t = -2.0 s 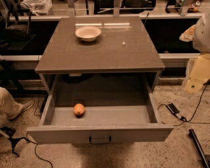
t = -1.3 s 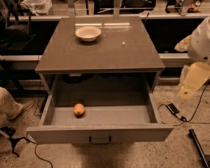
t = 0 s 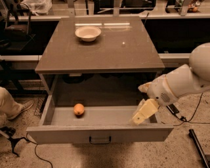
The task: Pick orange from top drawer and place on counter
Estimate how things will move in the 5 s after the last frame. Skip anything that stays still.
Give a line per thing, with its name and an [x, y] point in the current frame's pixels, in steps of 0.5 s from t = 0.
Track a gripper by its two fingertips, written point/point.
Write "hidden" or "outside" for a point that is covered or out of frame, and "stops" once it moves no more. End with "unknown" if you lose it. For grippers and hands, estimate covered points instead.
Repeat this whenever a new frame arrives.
robot gripper: [132, 123]/[138, 88] [117, 123]/[126, 87] [103, 121]/[114, 86] [98, 119]/[109, 85] [93, 116]/[105, 84] [89, 115]/[101, 84] [84, 117]/[97, 85] [78, 119]/[92, 87] [73, 120]/[87, 87] [70, 122]/[84, 88] [70, 123]/[83, 90]

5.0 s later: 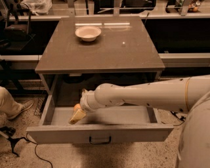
orange: [79, 109] [79, 109] [78, 109] [78, 107] [88, 103] [101, 98] [111, 94] [116, 79] [120, 64] [121, 52] [116, 46]
robot gripper: [70, 123]/[83, 90] [72, 121]/[83, 94] [73, 116]/[80, 99] [72, 114]/[77, 102] [81, 109]/[86, 97] [95, 104]/[100, 92] [104, 99]/[109, 87] [108, 84]/[114, 73] [112, 68]/[119, 58] [113, 56]/[120, 46] [108, 49]/[115, 41]

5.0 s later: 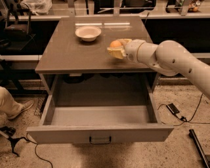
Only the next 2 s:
orange: [116, 46] [112, 47] stops
robot gripper: [108, 49]/[115, 41] [104, 50]/[113, 42] [103, 51]/[112, 44] [102, 52]/[113, 43] [99, 55]/[119, 41]

